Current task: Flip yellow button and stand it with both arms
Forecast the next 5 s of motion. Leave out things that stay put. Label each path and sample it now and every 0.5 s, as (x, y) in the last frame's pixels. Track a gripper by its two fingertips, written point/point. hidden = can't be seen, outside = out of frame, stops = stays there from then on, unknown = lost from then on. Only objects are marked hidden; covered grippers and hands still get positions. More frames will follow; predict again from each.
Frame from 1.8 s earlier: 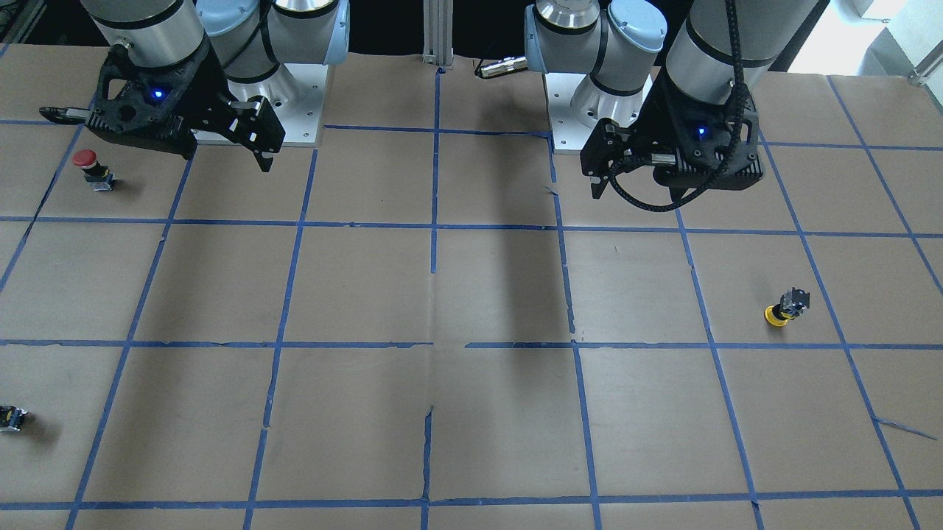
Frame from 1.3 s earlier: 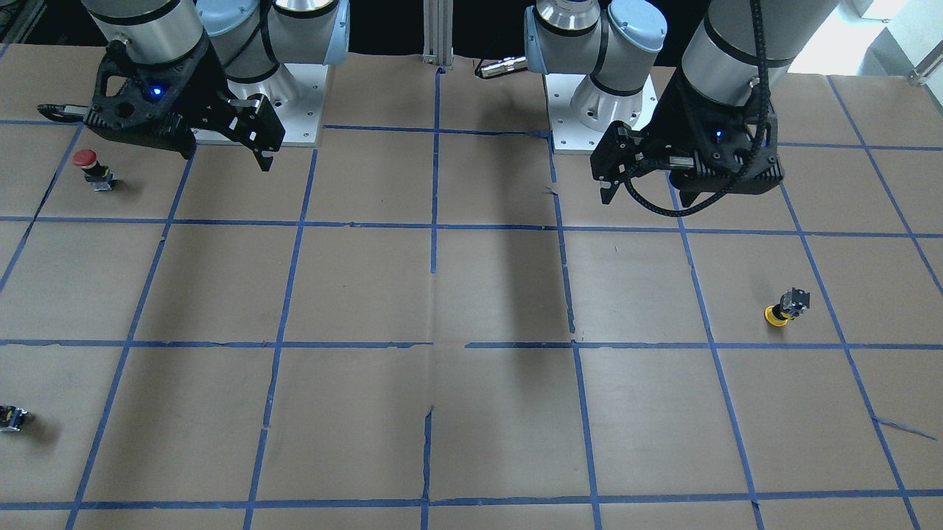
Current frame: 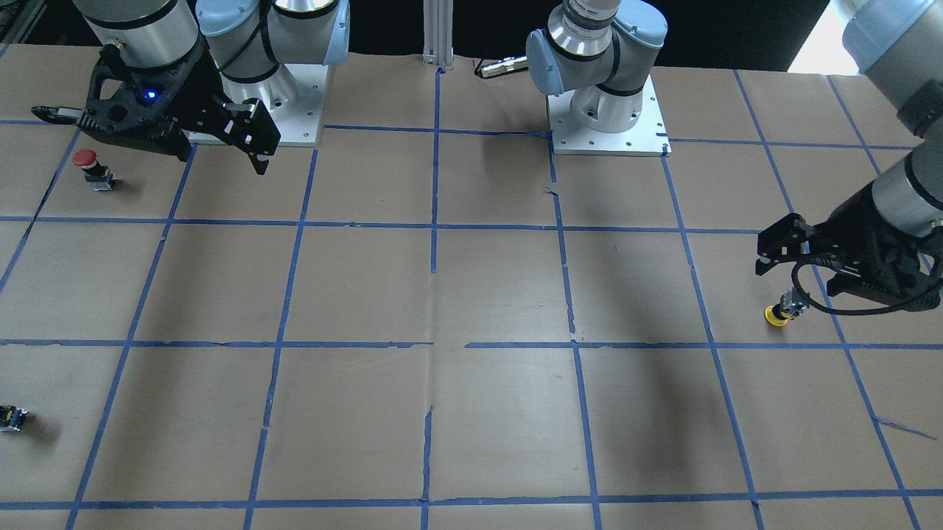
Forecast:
yellow push button: (787, 308) (787, 308) (787, 308) (787, 308) (787, 308) (787, 308) (787, 308) (778, 301) (745, 281) (627, 209) (508, 137)
robot's left gripper: (822, 288)/(757, 269) (841, 310)/(783, 287) (833, 303)/(780, 284) (818, 303)/(770, 284) (813, 303)/(768, 285) (810, 304)/(771, 288) (804, 304)/(778, 293) (805, 305)/(787, 298) (769, 275)/(752, 265) (650, 204)/(638, 189) (525, 138)/(518, 117)
robot's right gripper: (259, 166)/(189, 155) (253, 172)/(183, 160) (245, 174)/(174, 161) (242, 172)/(171, 158) (247, 167)/(176, 155) (244, 167)/(173, 155) (240, 169)/(168, 156) (239, 167)/(168, 155) (242, 168)/(171, 156) (244, 178)/(177, 162) (296, 161)/(258, 133)

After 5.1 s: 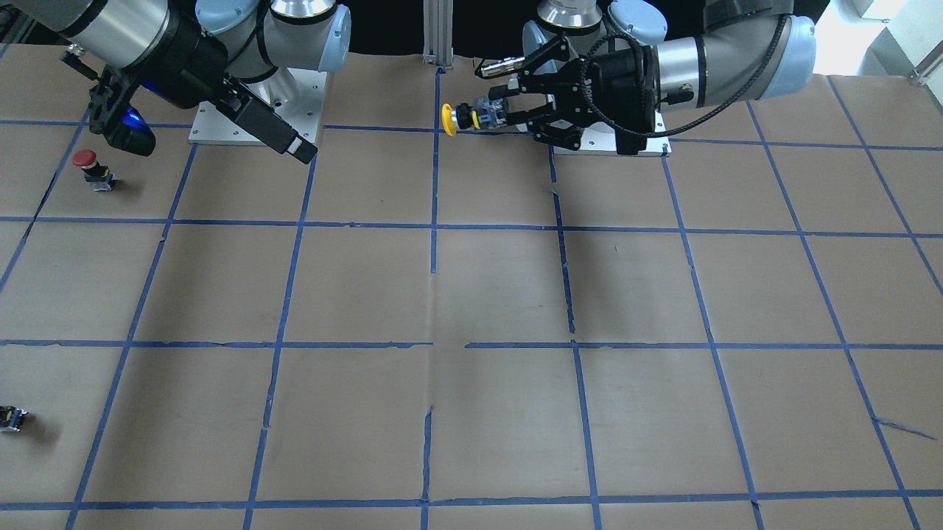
yellow push button: (473, 116) (415, 87) (395, 75) (380, 65) (379, 65) (379, 65) (379, 65) (379, 65) (379, 63) (379, 61) (366, 62)
robot's left gripper: (495, 121)/(489, 98) (431, 89)/(429, 63) (402, 78)/(402, 52) (398, 72)/(398, 46) (397, 72)/(398, 45) (397, 72)/(397, 46) (397, 73)/(398, 47) (397, 73)/(398, 47) (397, 72)/(398, 46) (397, 72)/(397, 46) (402, 85)/(403, 31)
robot's right gripper: (306, 151)/(274, 123) (307, 127)/(296, 89) (325, 102)/(321, 57) (330, 90)/(329, 43) (341, 79)/(337, 30) (343, 77)/(339, 28) (351, 78)/(346, 28) (360, 78)/(353, 28) (364, 73)/(359, 40) stops

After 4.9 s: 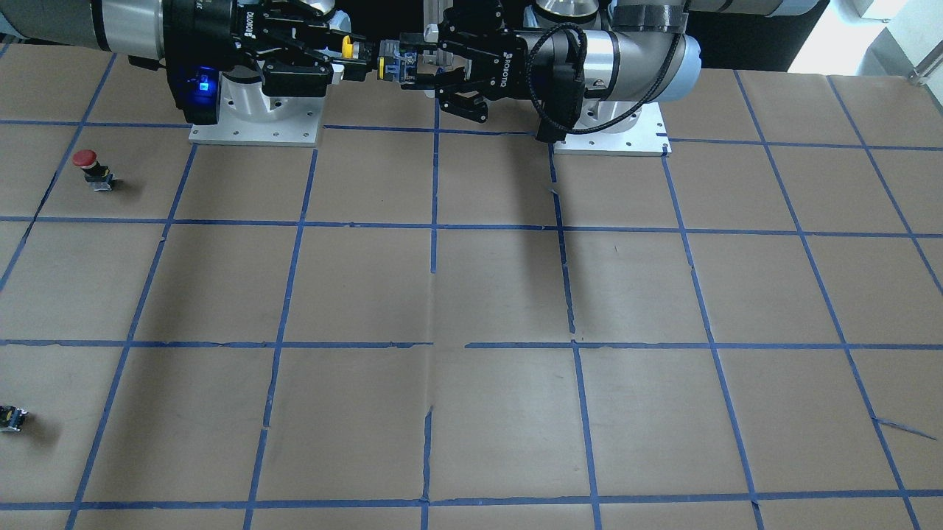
yellow push button: (379, 59) (330, 72) (277, 86) (173, 120) (119, 167) (69, 215) (48, 241) (39, 259) (34, 277) (41, 291) (53, 281)
robot's left gripper: (399, 80)/(400, 37) (425, 97)/(422, 26) (506, 128)/(491, 71) (575, 172)/(539, 138) (605, 206)/(548, 189) (653, 212)/(583, 205) (693, 211)/(624, 210) (684, 214)/(614, 216) stops
robot's right gripper: (364, 66)/(361, 44) (349, 67)/(347, 45) (262, 91)/(258, 71) (165, 125)/(146, 112) (107, 185)/(80, 175) (71, 223)/(42, 217) (45, 243)/(15, 239) (34, 262)/(4, 260) (42, 276)/(13, 274) (48, 290)/(20, 288) (59, 282)/(32, 280)

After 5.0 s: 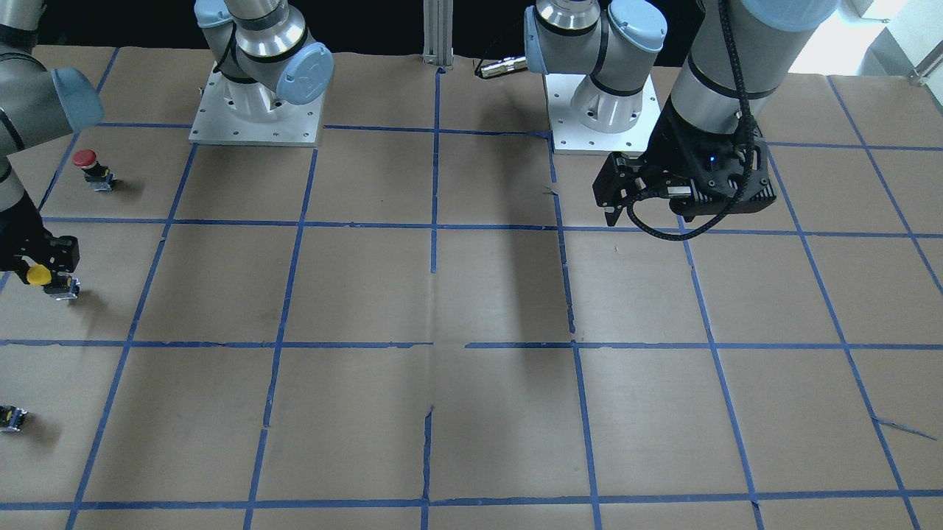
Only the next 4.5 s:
robot's left gripper: (680, 217)/(611, 220) (681, 217)/(612, 220) (692, 214)/(621, 219) (694, 214)/(623, 220) (694, 216)/(623, 222) (700, 218)/(628, 223) (704, 219)/(632, 224) stops
robot's right gripper: (59, 282)/(32, 280) (63, 277)/(36, 276) (56, 272)/(29, 269) (64, 269)/(37, 267) (74, 267)/(16, 262) (68, 233)/(7, 226) (83, 201)/(17, 194) (206, 165)/(132, 164) (285, 130)/(214, 132) (263, 130)/(192, 127)

